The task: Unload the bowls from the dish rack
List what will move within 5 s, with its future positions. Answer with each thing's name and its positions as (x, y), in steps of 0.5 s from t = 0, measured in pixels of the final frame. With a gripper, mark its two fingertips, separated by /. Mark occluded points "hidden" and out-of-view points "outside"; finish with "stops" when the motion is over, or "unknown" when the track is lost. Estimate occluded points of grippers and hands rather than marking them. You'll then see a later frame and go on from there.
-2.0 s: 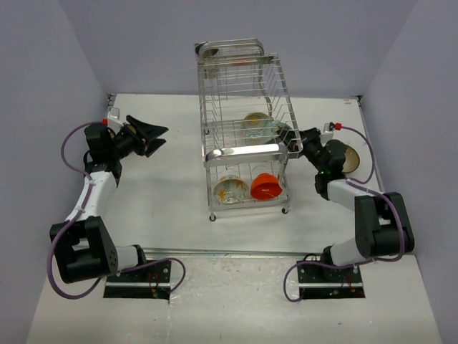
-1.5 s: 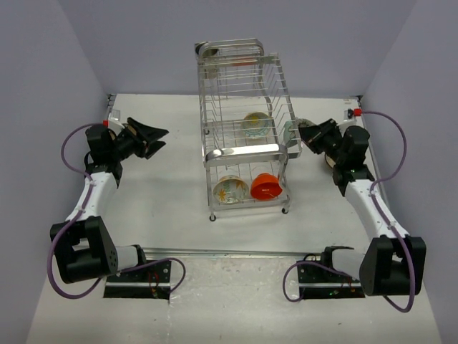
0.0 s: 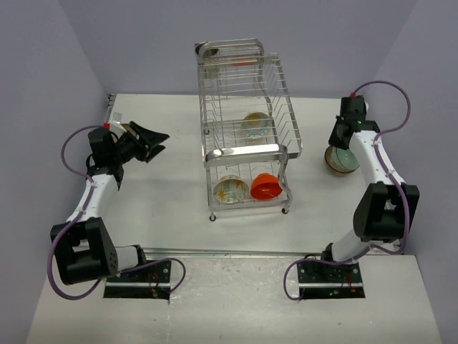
robot's right gripper: (337, 145)/(337, 145) (333, 148)/(334, 149) (330, 149)/(333, 149) (322, 144)/(331, 145) (287, 109)/(293, 114) (270, 102)/(267, 110) (280, 95)/(284, 100) (295, 132)/(300, 133) (295, 130)/(302, 130) (288, 118)/(294, 115) (279, 114)/(286, 111)

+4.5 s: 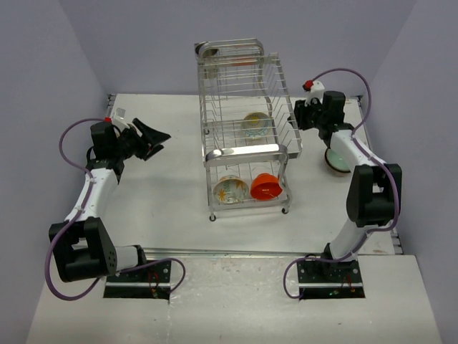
robot's right gripper: (288, 119)/(295, 117) (280, 114)/(287, 111) (285, 102)/(292, 103) (270, 98)/(270, 105) (263, 108)/(263, 115) (263, 112)/(264, 119) (261, 104)/(262, 110) (259, 106)/(260, 111) (259, 107)/(260, 113) (260, 110)/(260, 115) (258, 106)/(259, 111)

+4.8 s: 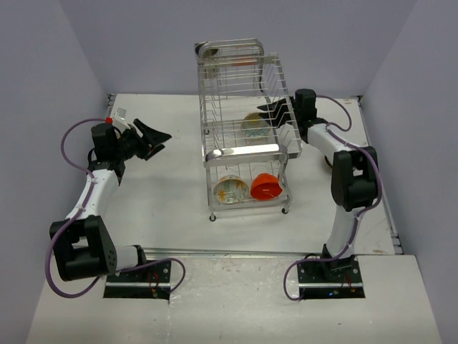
yellow bowl with blue pattern: (256, 125) (256, 125) (256, 125) (256, 125) (256, 125) (256, 125) (256, 124) (257, 124) (256, 116) (262, 113) (279, 117)
robot's right gripper: (259, 108)/(260, 114) (258, 107)/(259, 112) (257, 113)/(258, 119) (257, 111)/(258, 116) (255, 110)/(256, 115) (254, 111)/(255, 117) (252, 112)/(252, 113) (256, 119)/(256, 120) (256, 114)/(256, 114) (259, 115)/(259, 116) (270, 116)/(270, 116)

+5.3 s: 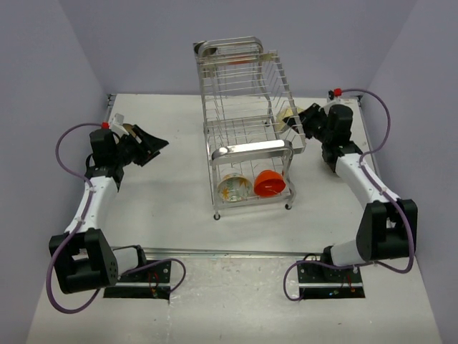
yellow bowl with blue pattern: (291, 119) (317, 123) (338, 139) (341, 145) (342, 152) (342, 155) stops
robot's left gripper: (159, 151)/(167, 142) (157, 150)/(165, 142) (156, 150)/(165, 142) (158, 150)/(167, 142) (159, 151)/(168, 143) (160, 152)/(168, 144) (159, 149)/(168, 142) (160, 151)/(169, 144) (160, 151)/(168, 143) (166, 156)/(175, 150) (163, 159)/(172, 153)
robot's right gripper: (285, 119)/(285, 119) (312, 120)/(312, 120) (328, 132)/(328, 132) (337, 140)/(337, 140) (334, 148)/(334, 148) (331, 155)/(331, 155) (331, 153)/(331, 153) (333, 154)/(333, 154) (329, 152)/(336, 152) (321, 142)/(321, 142) (311, 162)/(311, 162)

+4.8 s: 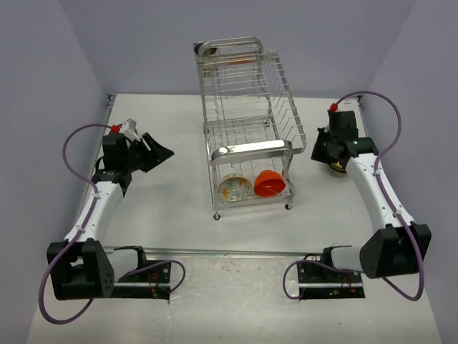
white bowl with orange flowers: (235, 188) (235, 188) (235, 188) (232, 188) (225, 189) (220, 189) stops
orange bowl: (269, 183) (269, 183) (269, 183) (267, 185) (260, 187) (255, 189) stops
metal dish rack: (248, 127) (248, 127) (248, 127) (247, 127) (241, 128) (236, 129) stops
robot's left gripper: (164, 158)/(172, 152) (163, 160)/(172, 154) (165, 161)/(175, 155) (165, 161)/(175, 155) (165, 161)/(175, 154) (168, 161)/(179, 155) (182, 173)/(188, 164) (192, 175)/(195, 163) (211, 179)/(216, 166) (215, 177)/(219, 164) (216, 183)/(221, 170)
robot's right gripper: (313, 156)/(313, 156) (311, 169)/(311, 169) (300, 187)/(300, 187) (296, 190)/(296, 190) (280, 195)/(280, 195) (291, 180)/(291, 180) (285, 162)/(298, 166) (284, 158)/(296, 162) (288, 156)/(300, 160) (290, 158)/(303, 161) (292, 160)/(304, 163)

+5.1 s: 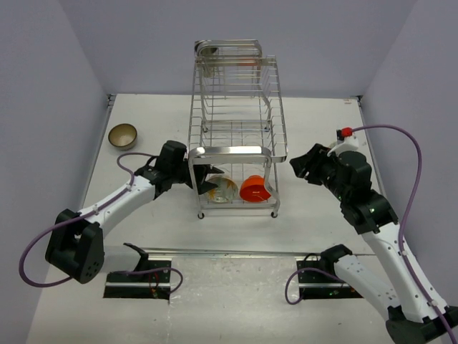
white bowl with orange flowers: (220, 189) (220, 189) (220, 189) (221, 189) (223, 189) (226, 188) (226, 186) (220, 183) (218, 181) (220, 180) (223, 179)
robot's left gripper: (217, 184)/(223, 172) (219, 185)/(223, 175) (216, 177)/(218, 170) (215, 179)/(217, 171) (218, 181)/(220, 175) (221, 178)/(222, 175) (221, 174)/(221, 174) (215, 172)/(215, 172) (213, 167)/(213, 167) stops
robot's right gripper: (292, 160)/(304, 163) (293, 161)/(306, 164) (293, 162)/(305, 165) (294, 163)/(305, 166) (296, 165)/(308, 167) (294, 169)/(305, 171) (296, 170)/(307, 172) (294, 170)/(305, 171) (297, 166)/(309, 168) stops

